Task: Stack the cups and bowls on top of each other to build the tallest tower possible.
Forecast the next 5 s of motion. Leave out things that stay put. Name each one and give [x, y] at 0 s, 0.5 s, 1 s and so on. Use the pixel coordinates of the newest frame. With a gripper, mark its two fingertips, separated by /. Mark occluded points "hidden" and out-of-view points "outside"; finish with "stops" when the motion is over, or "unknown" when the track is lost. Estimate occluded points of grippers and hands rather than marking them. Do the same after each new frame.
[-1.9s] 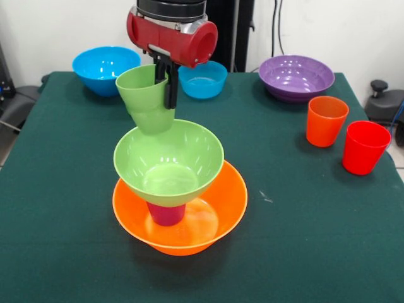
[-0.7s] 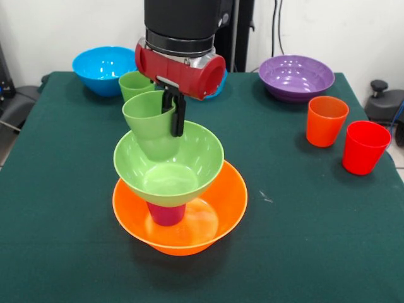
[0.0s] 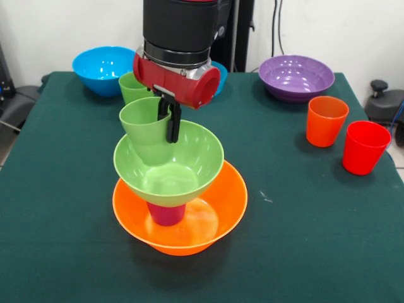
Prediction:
green cup: [148, 131] [145, 145] [146, 150] [147, 147] [145, 146] [143, 145] [144, 145] [146, 145] [148, 145] [153, 146] [157, 148]
gripper: [167, 142]/[167, 142] [162, 158]/[162, 158] [163, 160]/[163, 160] [167, 158]/[167, 158] [164, 155]/[164, 155] [162, 155]/[162, 155] [163, 155]/[163, 155] [165, 155]/[165, 155] [167, 155]/[167, 155] [172, 156]/[172, 156] [176, 158]/[176, 158]

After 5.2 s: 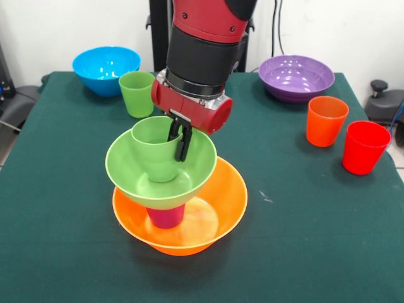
gripper: [176, 159]/[176, 159] [176, 160]/[176, 160] [176, 160]/[176, 160] [174, 158]/[174, 158] [169, 157]/[169, 157] [168, 157]/[168, 157] [169, 158]/[166, 156] [175, 166]/[153, 152] [174, 162]/[152, 148] [175, 129]/[151, 116] [205, 84]/[178, 73]

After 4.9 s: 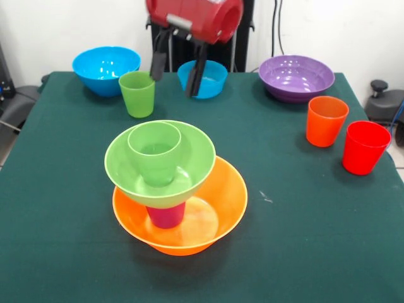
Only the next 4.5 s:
gripper: [189, 93]/[164, 81] [252, 86]/[224, 76] [290, 109]/[262, 99] [279, 131]/[255, 121] [290, 118]/[268, 109] [314, 86]/[293, 79] [317, 55]/[295, 50] [308, 83]/[286, 77] [312, 103]/[291, 96] [331, 98]/[309, 92]

